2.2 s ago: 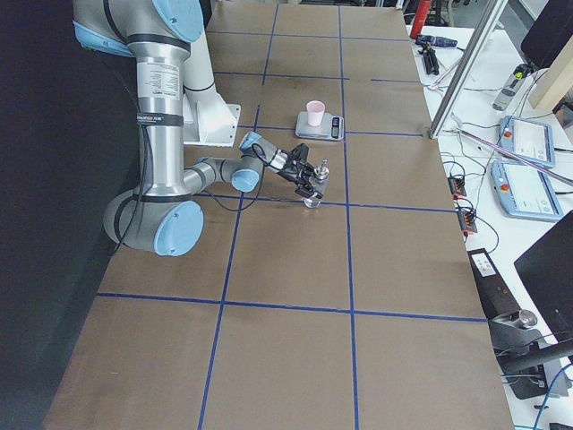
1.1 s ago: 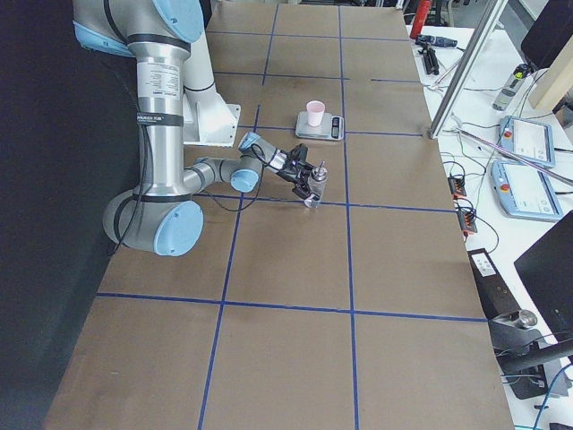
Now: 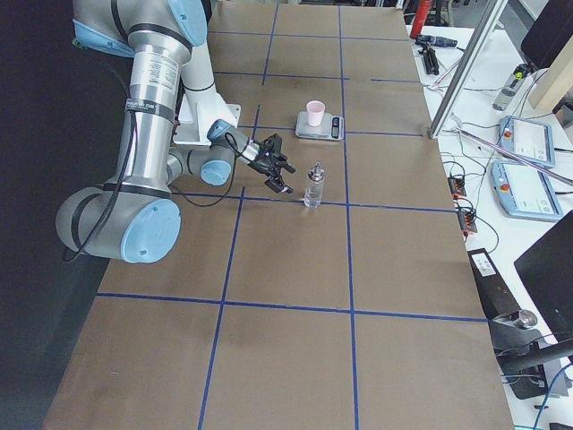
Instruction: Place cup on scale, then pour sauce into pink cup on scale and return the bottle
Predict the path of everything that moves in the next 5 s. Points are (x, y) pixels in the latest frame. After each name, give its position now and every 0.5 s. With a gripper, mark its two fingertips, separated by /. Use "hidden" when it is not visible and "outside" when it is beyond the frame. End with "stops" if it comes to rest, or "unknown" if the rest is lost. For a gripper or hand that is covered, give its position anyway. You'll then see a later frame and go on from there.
robot's left gripper: outside outside outside outside outside outside outside/(313, 0) outside outside outside outside
robot's right gripper: (294, 173)/(292, 191) (294, 157)/(291, 175) (301, 169)/(301, 187) (308, 221)/(314, 246) (302, 237)/(305, 265) (304, 234)/(307, 263) (300, 245)/(301, 274) (295, 250)/(294, 280) (296, 254)/(293, 285) (300, 260)/(298, 291) (306, 261)/(305, 292)

